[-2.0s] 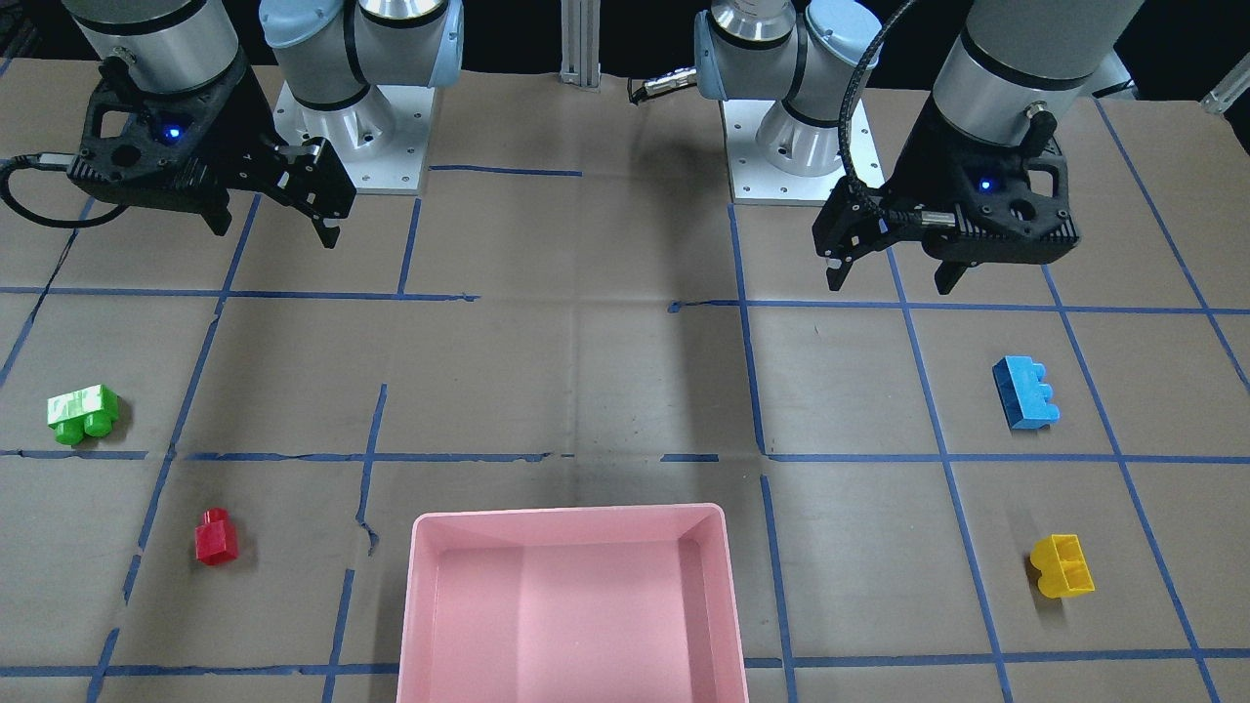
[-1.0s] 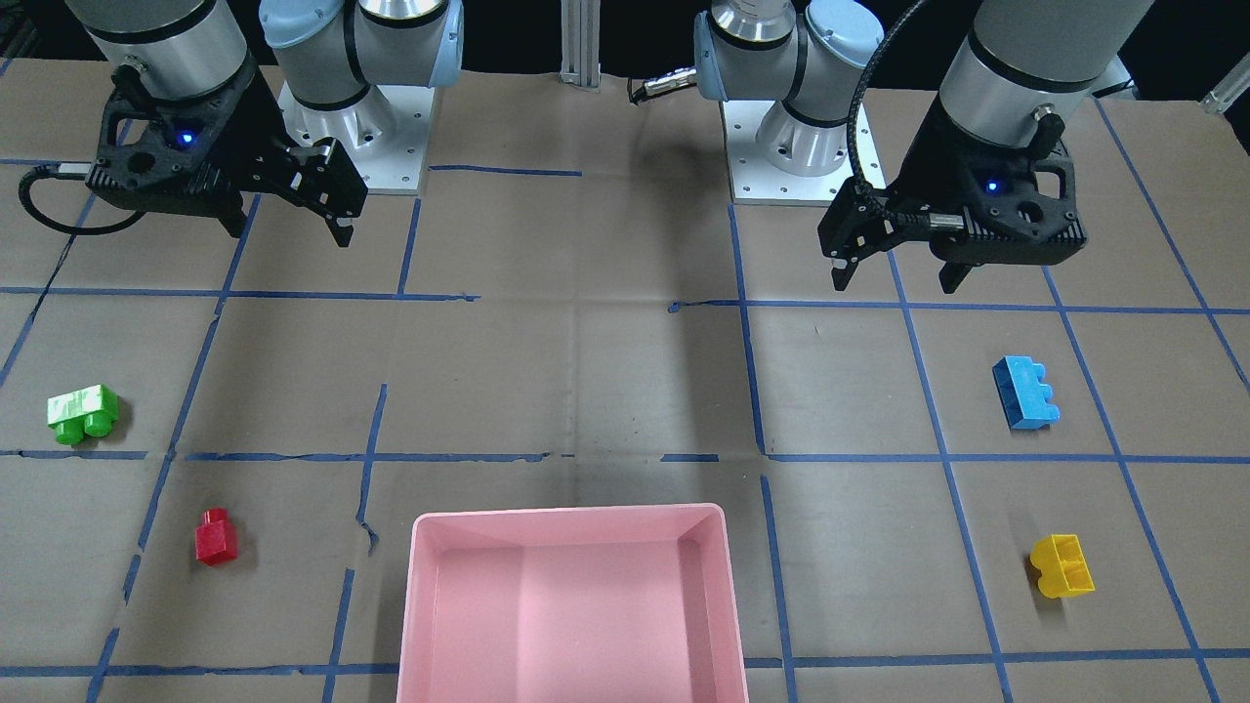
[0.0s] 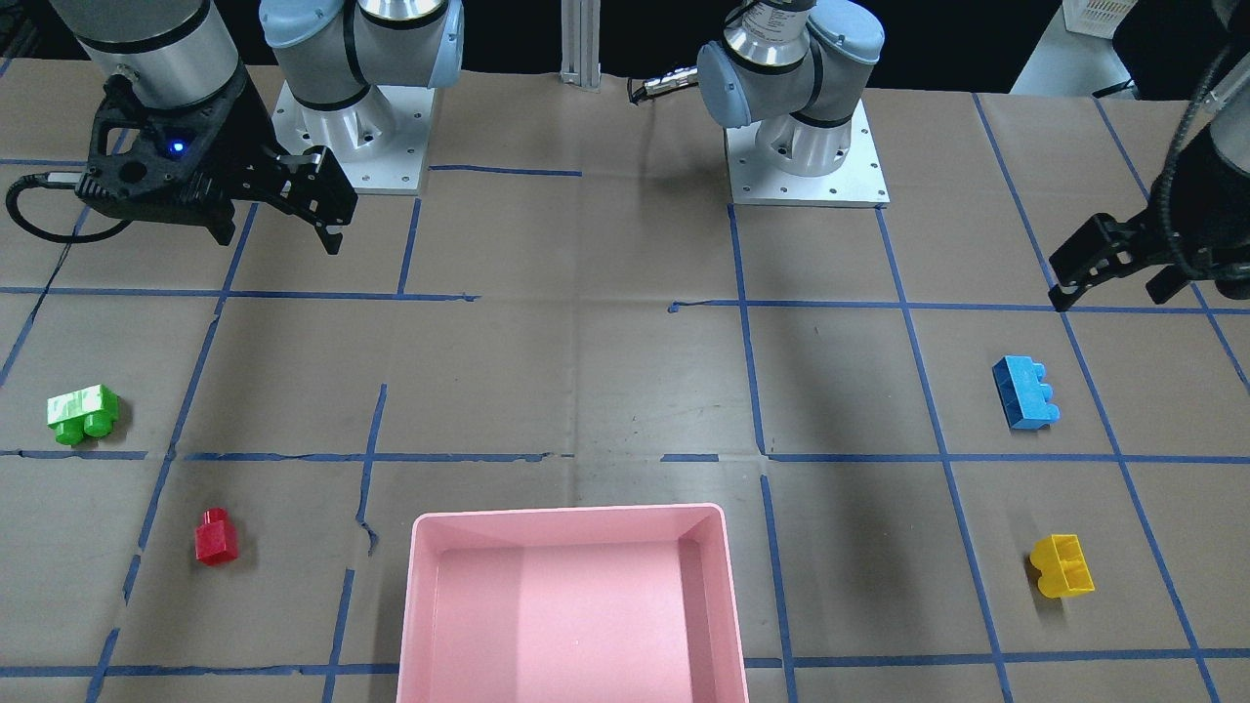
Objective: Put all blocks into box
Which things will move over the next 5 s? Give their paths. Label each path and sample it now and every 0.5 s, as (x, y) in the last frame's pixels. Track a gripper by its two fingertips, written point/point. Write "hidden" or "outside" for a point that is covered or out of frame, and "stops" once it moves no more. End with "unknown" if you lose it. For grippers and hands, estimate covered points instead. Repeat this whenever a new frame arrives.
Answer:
blue block: (1025, 392) (1025, 392) (1025, 392) (1025, 392) (1025, 392) (1028, 399) (1033, 408) (1038, 417) (989, 460) (914, 519) hidden
green block: (82, 414) (82, 414) (82, 414) (82, 414) (82, 414) (82, 414) (82, 414) (82, 414) (64, 427) (37, 447) (65, 408)
robot's left gripper: (1142, 299)/(1051, 305) (1154, 331)/(1075, 329) (1107, 368)/(1036, 356) (1073, 381)/(1010, 369) (1067, 402)/(1005, 392) (1058, 406)/(997, 396) (1049, 407)/(1005, 400) (1057, 416)/(1013, 406) (1040, 468)/(985, 446) (944, 527)/(884, 502) (761, 593)/(702, 575)
robot's right gripper: (333, 252)/(235, 243) (199, 260)/(98, 258) (54, 236)/outside outside (38, 328)/outside (95, 384)/(18, 398) (122, 407)/(48, 421) (125, 415)/(60, 427) (118, 418)/(64, 429) (82, 447)/(18, 459) (95, 447)/(25, 458)

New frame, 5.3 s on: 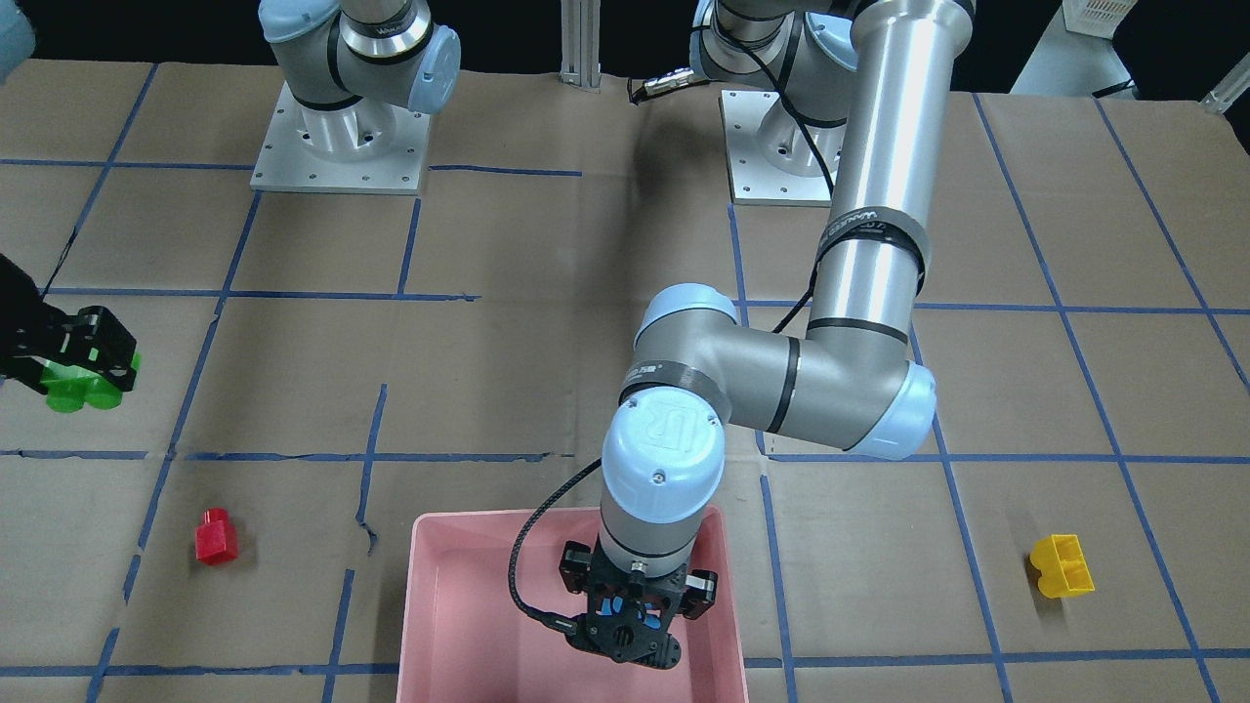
green block: (84, 383) (164, 393) (250, 424) (349, 482) (447, 541) (494, 570) (515, 585) (536, 600) stops
yellow block: (1060, 566) (1060, 566) (1060, 566) (1060, 566) (1060, 566) (1063, 567) (1066, 568) (1069, 570) (1004, 574) (904, 580) hidden
robot's left gripper: (667, 614)/(612, 601) (638, 621)/(576, 609) (703, 606)/(616, 588) (898, 538)/(807, 527) (1067, 516)/(984, 516) (1105, 531)/(1029, 526) (1091, 567)/(1021, 561) (1072, 571)/(1040, 567) (1071, 569)/(1040, 563) (912, 581)/(878, 565) (697, 559)/(670, 539)
robot's right gripper: (133, 393)/(62, 397) (211, 389)/(144, 385) (278, 416)/(212, 410) (333, 466)/(267, 458) (471, 542)/(408, 529) (542, 581)/(471, 566) (520, 578)/(432, 562) (376, 531)/(282, 520) (276, 477)/(181, 476) (195, 509)/(100, 525) (213, 540)/(127, 562)

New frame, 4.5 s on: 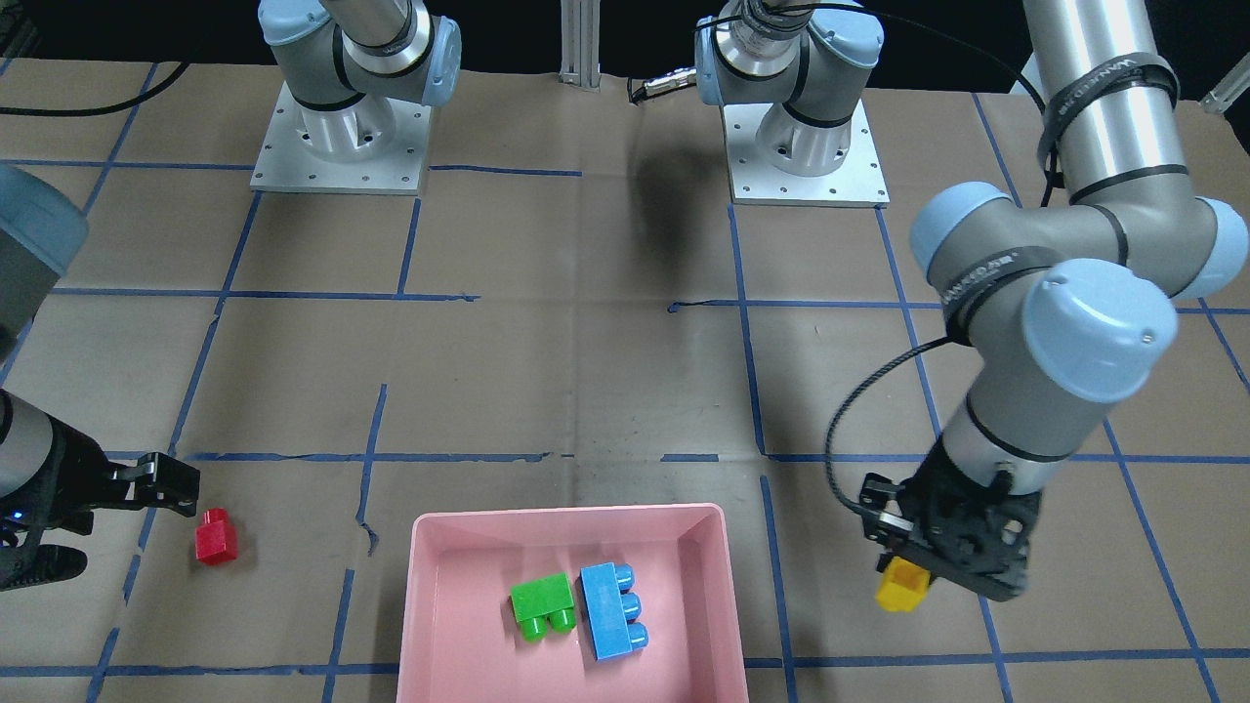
yellow block: (904, 580) hidden hidden hidden hidden hidden (570, 685) stops
red block: (215, 537) (214, 538) (212, 538) (211, 539) (239, 532) (267, 526) (308, 529) (379, 553) (449, 576) (473, 584) (473, 584)
robot's left gripper: (912, 581)/(878, 565) (697, 559)/(670, 539) (626, 617)/(601, 598) (631, 633)/(581, 596) (734, 570)/(653, 523) (885, 440)/(786, 407) (881, 350)/(777, 335) (865, 329)/(764, 317) (862, 315)/(764, 304) stops
robot's right gripper: (195, 509)/(100, 525) (213, 540)/(127, 562) (254, 533)/(178, 553) (241, 536)/(198, 547) (217, 546)/(185, 553) (227, 525)/(191, 530) (384, 534)/(350, 532) (508, 576)/(477, 570) (516, 577)/(444, 565) (445, 512)/(351, 505) (347, 377)/(249, 379)

